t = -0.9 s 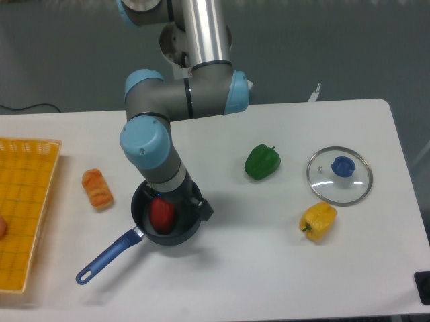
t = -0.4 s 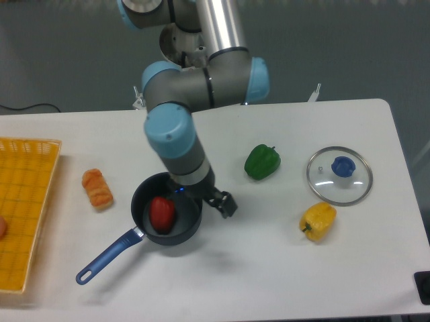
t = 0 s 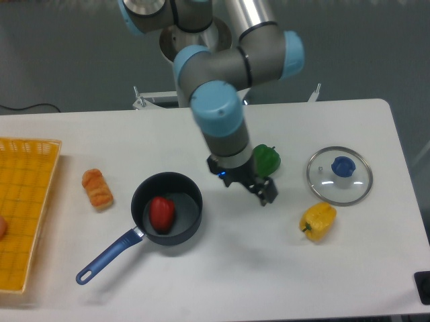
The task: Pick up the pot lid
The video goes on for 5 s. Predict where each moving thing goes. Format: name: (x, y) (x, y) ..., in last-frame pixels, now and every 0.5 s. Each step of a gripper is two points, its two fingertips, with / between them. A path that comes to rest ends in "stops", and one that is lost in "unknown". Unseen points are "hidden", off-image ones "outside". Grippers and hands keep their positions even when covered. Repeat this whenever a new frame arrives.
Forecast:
gripper: (264, 203)/(230, 186) (302, 188)/(270, 167) (334, 172)/(302, 151) (348, 163)/(316, 144) (354, 160)/(323, 142) (360, 165)/(329, 148) (363, 170)/(333, 153) (364, 174)/(333, 157) (361, 177)/(331, 160) (358, 177)/(330, 161) (355, 177)/(327, 160)

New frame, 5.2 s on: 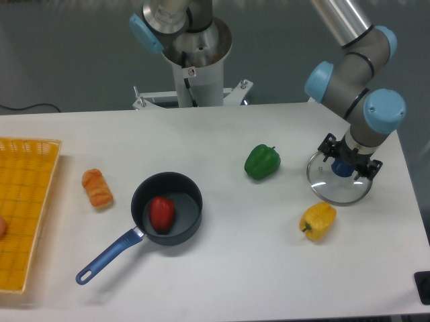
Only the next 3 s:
glass pot lid with blue knob: (339, 176) (339, 175) (341, 174) (342, 166) (338, 156) (326, 157) (318, 160)
gripper: (355, 177)/(327, 160) (352, 175)/(330, 162) (352, 173)/(333, 163) (355, 167)/(337, 157) (350, 153)/(332, 142) (336, 155)/(318, 143) (330, 159)/(311, 147)

